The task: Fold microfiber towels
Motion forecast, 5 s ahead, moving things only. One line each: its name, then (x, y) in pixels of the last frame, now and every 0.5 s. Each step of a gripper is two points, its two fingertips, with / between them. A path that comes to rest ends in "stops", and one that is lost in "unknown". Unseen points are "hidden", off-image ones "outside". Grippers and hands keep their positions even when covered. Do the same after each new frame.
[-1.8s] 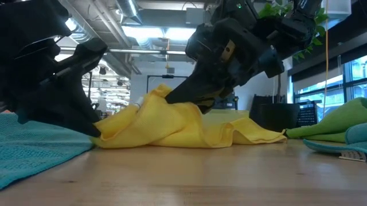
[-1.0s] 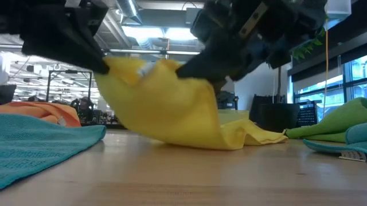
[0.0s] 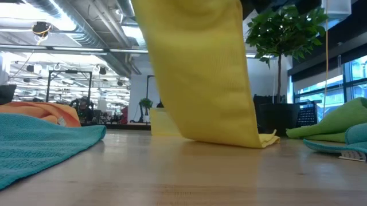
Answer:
yellow microfiber towel: (201, 63) (205, 67) (216, 85) (229, 106) (240, 126) (237, 126) stops
robot's left gripper: outside outside outside (149, 48)/(148, 48) (161, 95)/(151, 87) (154, 100)/(141, 86) (134, 79)/(119, 53) (152, 110)/(148, 82) (152, 110)/(146, 78) (156, 116)/(150, 82) (162, 122)/(160, 97)
robot's right gripper: outside outside (276, 27)/(275, 28) (241, 72)/(241, 73) (221, 82)/(221, 83) (219, 85)/(219, 86) (219, 84)/(219, 85) (223, 81)/(223, 81) (223, 81)/(223, 81) (223, 79)/(223, 80) (222, 76)/(222, 77)

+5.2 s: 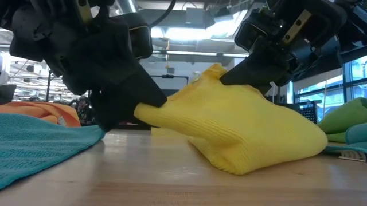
yellow microfiber towel: (237, 124) (237, 125) (240, 124) (241, 124) (252, 128) (263, 130) (267, 124) (271, 114) (269, 115) (267, 116) (265, 117)
robot's left gripper: (163, 119)/(163, 103) (166, 111)/(166, 111) (170, 112)/(170, 112) (171, 113)/(171, 113) (190, 88)/(190, 88) (200, 82)/(200, 82) (195, 99)/(195, 99) (189, 71)/(189, 71) outside (191, 22)/(191, 22) (182, 27)/(181, 24)
robot's right gripper: (222, 76)/(222, 77) (222, 76)/(222, 77) (225, 75)/(225, 76) (228, 74)/(228, 75) (236, 90)/(236, 91) (259, 88)/(258, 88) (263, 88)/(263, 88) (301, 63)/(300, 64) outside (342, 86)/(340, 86) (273, 97)/(272, 98)

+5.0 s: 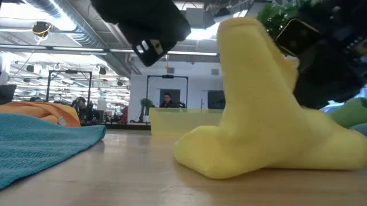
yellow microfiber towel: (265, 117) (253, 128) (252, 128) (253, 128) (256, 130) (256, 131) (256, 132) (256, 131) (248, 122) (238, 101) (241, 81)
robot's left gripper: (182, 27)/(181, 24) (164, 82)/(157, 66) (152, 96)/(144, 66) (188, 114)/(186, 85) (204, 109)/(209, 86) (203, 107)/(199, 74) (194, 124)/(192, 96) (187, 109)/(184, 78) (185, 82)/(185, 78) (144, 26)/(144, 26) outside
robot's right gripper: (273, 97)/(272, 98) (249, 103)/(249, 104) (248, 105)/(248, 105) (248, 105)/(248, 105) (248, 104)/(248, 105) (248, 104)/(248, 105) (251, 105)/(250, 106) (250, 105)/(250, 106) (248, 95)/(248, 96) (251, 59)/(251, 59) (291, 20)/(290, 22)

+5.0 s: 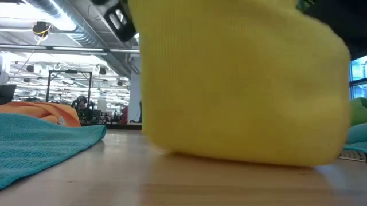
yellow microfiber towel: (241, 81) (237, 120) (243, 133) (244, 134) (234, 135) (234, 135) stops
robot's left gripper: outside (187, 56)/(187, 56) (190, 105)/(190, 105) (193, 121)/(193, 121) (195, 119)/(197, 118) (204, 84)/(206, 82) (228, 104)/(231, 102) (224, 124)/(227, 123) (224, 113)/(227, 111) (207, 40)/(208, 35) (190, 18)/(189, 10)
robot's right gripper: (291, 20)/(290, 22) (269, 100)/(268, 100) (254, 123)/(254, 123) (249, 127)/(250, 127) (250, 128)/(252, 130) (253, 107)/(256, 109) (240, 102)/(240, 102) (234, 130)/(235, 130) (238, 115)/(239, 115) (258, 54)/(258, 55) (258, 33)/(258, 33)

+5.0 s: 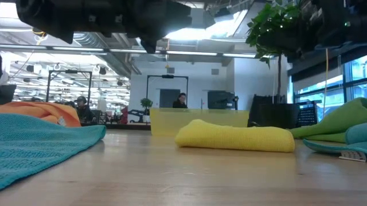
robot's left gripper: (190, 18)/(189, 10) (189, 18)/(188, 10) (189, 21)/(189, 14) (193, 28)/(194, 22) (193, 21)/(193, 14) outside outside outside (206, 58)/(203, 53) (202, 96)/(199, 101) (206, 87)/(203, 92)
robot's right gripper: (258, 33)/(258, 33) (258, 36)/(258, 37) (254, 38)/(254, 39) (254, 27)/(253, 28) (252, 28)/(252, 29) outside/(249, 1) (255, 16)/(254, 17) (252, 12)/(251, 13) (295, 52)/(273, 58) (291, 108)/(267, 105) (262, 101)/(243, 97)

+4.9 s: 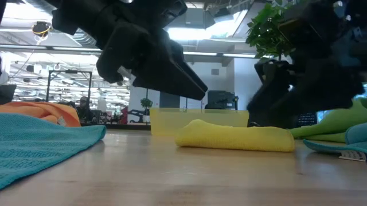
robot's left gripper: (206, 88)/(202, 94) (206, 85)/(205, 89) (210, 80)/(209, 81) (216, 71)/(216, 72) (220, 73)/(225, 72) (223, 66)/(229, 63) (226, 60)/(232, 55) (230, 54)/(235, 49) (213, 87)/(210, 90) (221, 110)/(214, 119) (195, 129)/(185, 146)
robot's right gripper: (267, 108)/(248, 103) (261, 99)/(242, 96) (260, 98)/(243, 96) (247, 68)/(233, 69) (231, 6)/(226, 17) (224, 13)/(222, 23) (223, 14)/(221, 23) (224, 12)/(221, 22) (248, 39)/(241, 47) (260, 68)/(251, 71) (265, 67)/(255, 69)

